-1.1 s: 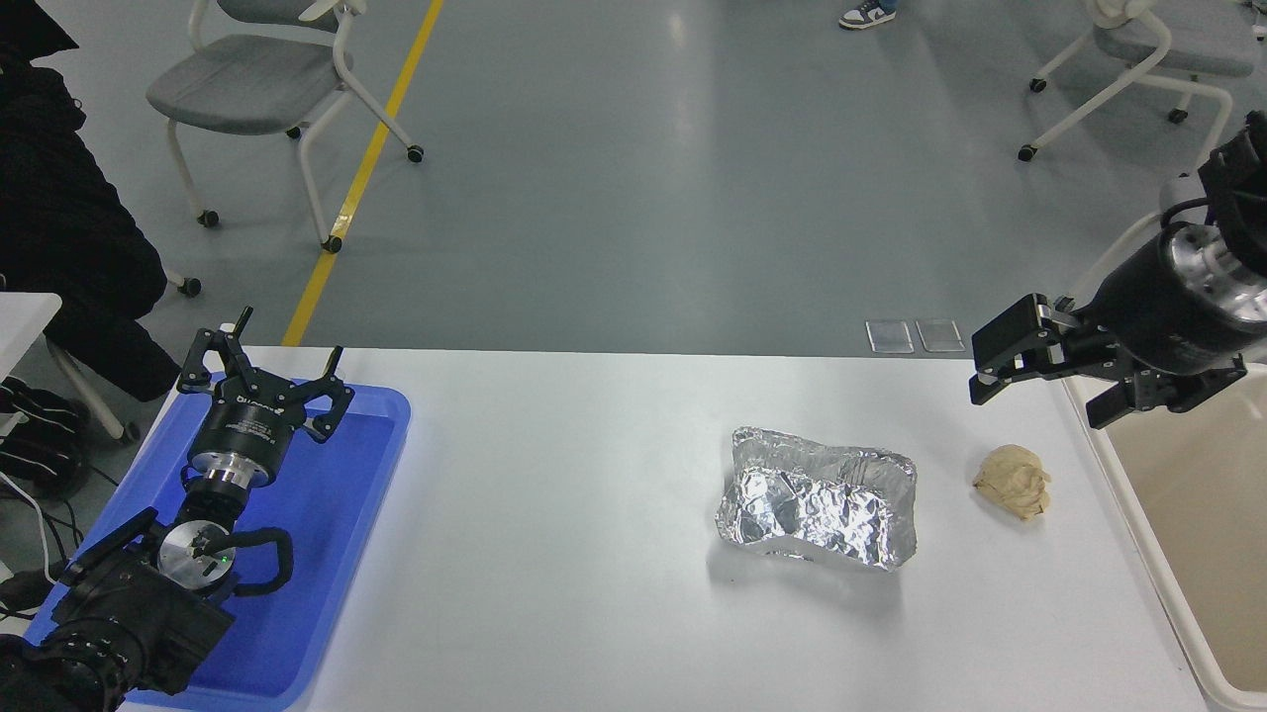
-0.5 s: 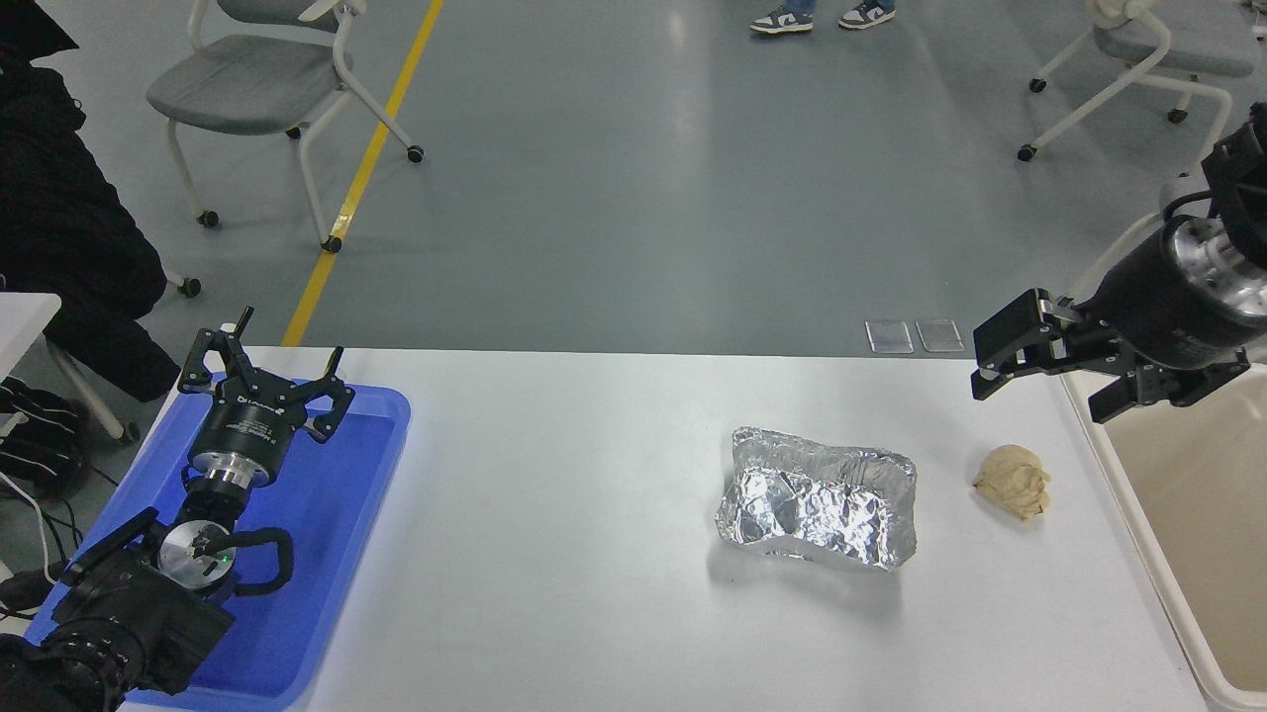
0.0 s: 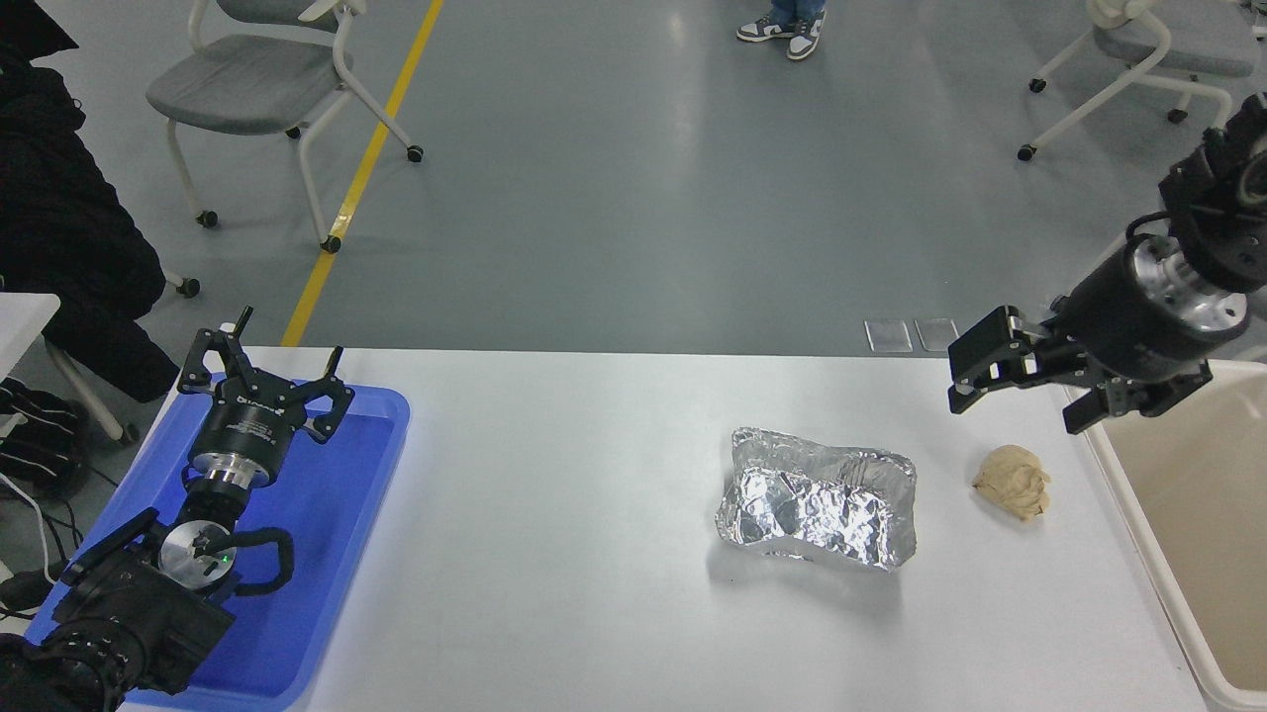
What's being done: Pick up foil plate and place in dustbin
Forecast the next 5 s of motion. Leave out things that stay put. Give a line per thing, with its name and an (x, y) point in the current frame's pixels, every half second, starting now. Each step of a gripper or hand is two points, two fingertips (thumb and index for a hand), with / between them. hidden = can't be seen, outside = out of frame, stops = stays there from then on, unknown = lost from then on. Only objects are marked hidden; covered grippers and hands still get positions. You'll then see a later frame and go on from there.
crumpled foil plate: (818, 498) (818, 498) (818, 498) (818, 498) (818, 498) (818, 520) (837, 500) (909, 443) (983, 358) (1044, 334) (1116, 363)
human hand: outside outside outside outside outside outside outside (230, 12)/(249, 20) (157, 20)/(174, 36) (137, 25)/(148, 45) (186, 34)/(198, 52)
robot's right gripper: (965, 400)/(1073, 420) (907, 413)/(1000, 427) (880, 474)/(962, 487) (861, 519)/(937, 533) (894, 536)/(894, 536) (896, 527)/(896, 527) (914, 508)/(914, 508) (1018, 430)/(1018, 430) (1132, 317)/(1132, 317) (1158, 322)/(1158, 322) (1241, 367)/(1241, 367)

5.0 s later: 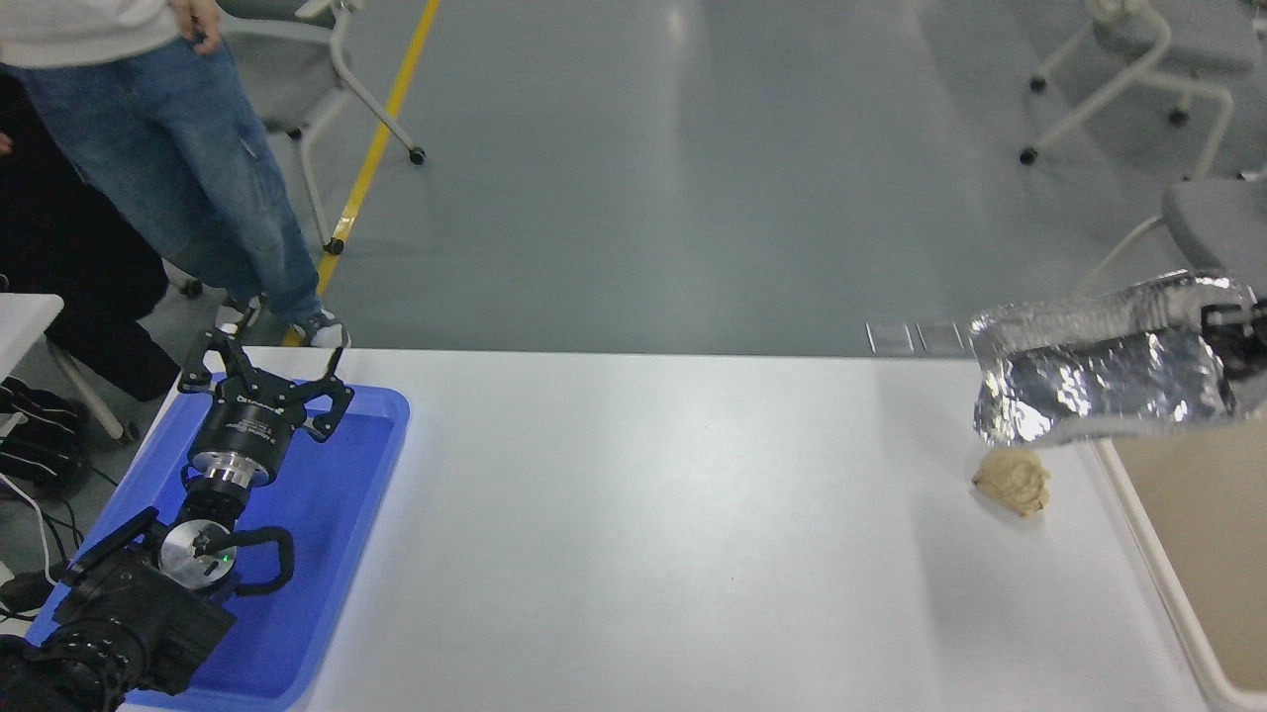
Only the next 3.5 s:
crumpled foil plate: (1115, 362) (1191, 407) (1227, 462) hidden hidden hidden hidden hidden
human hand: (186, 34)/(198, 51) (184, 49)/(194, 65) (151, 69)/(161, 87) (167, 55)/(178, 72) (186, 51)/(196, 69) stops
robot's right gripper: (1240, 366)/(1240, 366) outside outside outside outside outside (1232, 408)/outside (1098, 312)/(1209, 329)

